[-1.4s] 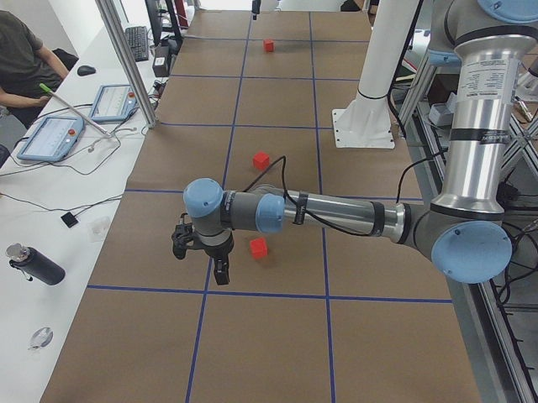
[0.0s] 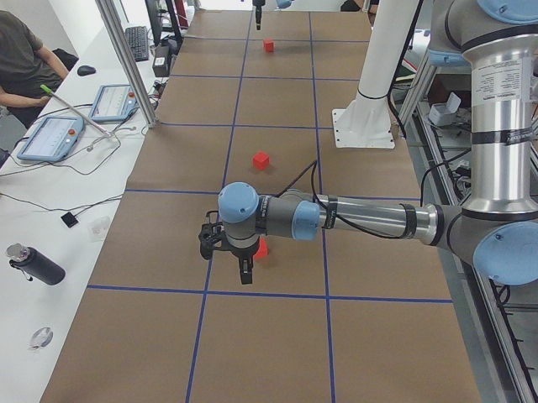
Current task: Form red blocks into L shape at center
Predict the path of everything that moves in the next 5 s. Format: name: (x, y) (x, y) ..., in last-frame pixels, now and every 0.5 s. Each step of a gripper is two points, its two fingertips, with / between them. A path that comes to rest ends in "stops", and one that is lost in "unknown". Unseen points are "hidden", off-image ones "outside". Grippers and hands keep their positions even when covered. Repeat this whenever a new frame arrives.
red block: (268, 45) (268, 45) (268, 45) (267, 47) (262, 52) (258, 58) (258, 73) (263, 96) (267, 117) stops
robot's left gripper: (248, 277)/(247, 248) (248, 274)/(248, 245) (249, 274)/(248, 245) (249, 273)/(249, 244) (249, 273)/(248, 244) (248, 264)/(248, 235) (248, 248)/(248, 219) (253, 217)/(249, 192) (251, 207)/(246, 183) (248, 192)/(241, 170) (250, 180)/(243, 160)
robot's right gripper: (261, 35)/(260, 29) (267, 41)/(264, 34) (270, 44)/(265, 38) (272, 49)/(267, 43) (270, 49)/(267, 46) (260, 52)/(258, 48) (257, 79)/(258, 75) (267, 107)/(269, 102) (267, 120)/(269, 115) stops

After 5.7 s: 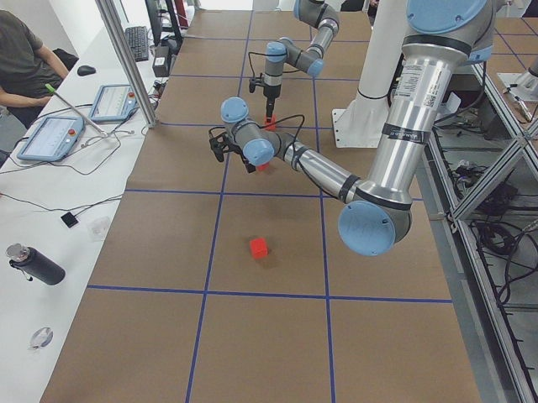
red block: (261, 160) (261, 160) (261, 160) (261, 160) (260, 152) (258, 140) (257, 129) (257, 126) (257, 124) stops
robot's left gripper: (250, 172)/(242, 153) (262, 165)/(249, 150) (266, 168)/(253, 155) (265, 167)/(253, 154) (264, 167)/(252, 155) (261, 162)/(254, 154) (254, 136)/(251, 126) (248, 125)/(247, 117) (251, 125)/(252, 117) stops
robot's right gripper: (268, 123)/(269, 113) (264, 103)/(265, 94) (264, 99)/(266, 90) (264, 99)/(266, 90) (264, 99)/(266, 90) (264, 99)/(266, 90) (262, 95)/(264, 86) (258, 89)/(261, 80) stops

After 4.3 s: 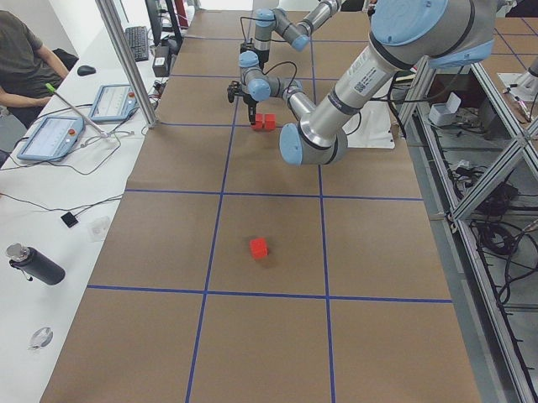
robot's left gripper: (253, 125)/(254, 118) (254, 126)/(255, 118) (256, 126)/(257, 118) (257, 126)/(257, 119) (257, 127)/(258, 119) (256, 125)/(257, 112) (258, 129)/(258, 114) (259, 178)/(257, 160) (250, 227)/(249, 205) (250, 254)/(246, 232) (250, 256)/(244, 234)

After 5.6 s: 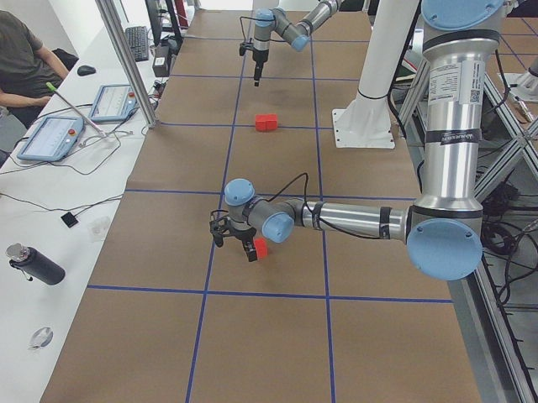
red block: (258, 248) (258, 248) (258, 248) (259, 245) (261, 241) (259, 209) (257, 174) (256, 139) (257, 135) (259, 133) (260, 131)
robot's left gripper: (251, 259)/(244, 239) (252, 259)/(246, 238) (254, 260)/(249, 240) (256, 260)/(251, 243) (257, 246)/(253, 234) (245, 203)/(241, 193) (255, 169)/(246, 162) (261, 144)/(251, 140) (267, 139)/(256, 139) (269, 134)/(258, 134) (265, 133)/(254, 133)

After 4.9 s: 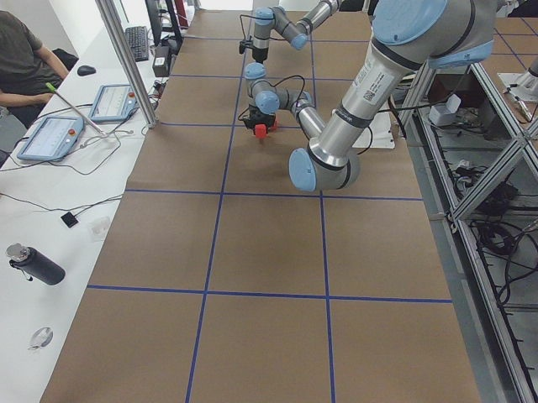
robot's left gripper: (266, 133)/(255, 134) (263, 132)/(252, 133) (263, 132)/(253, 133) (266, 132)/(255, 132) (267, 131)/(256, 132) (267, 131)/(256, 132) (270, 130)/(253, 131) (272, 126)/(253, 128) (275, 131)/(256, 133) (277, 134)/(259, 136) (281, 134)/(263, 136)

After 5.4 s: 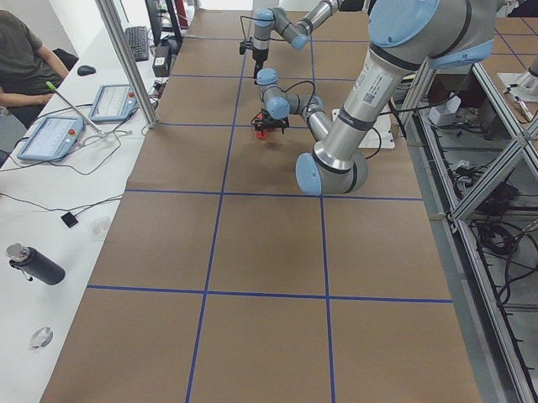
robot's left gripper: (283, 134)/(264, 136) (284, 134)/(265, 136) (284, 134)/(265, 135) (284, 134)/(265, 136) (283, 134)/(265, 135) (283, 134)/(265, 135) (283, 134)/(265, 136) (286, 143)/(267, 141) (278, 170)/(260, 158) (256, 205)/(245, 186) (234, 253)/(232, 227)
robot's right gripper: (256, 85)/(259, 77) (256, 85)/(259, 77) (256, 85)/(259, 77) (256, 85)/(259, 77) (256, 85)/(259, 77) (256, 85)/(259, 77) (256, 85)/(258, 76) (252, 77)/(255, 69) (248, 55)/(250, 48) (252, 35)/(252, 28) (253, 24)/(252, 17)

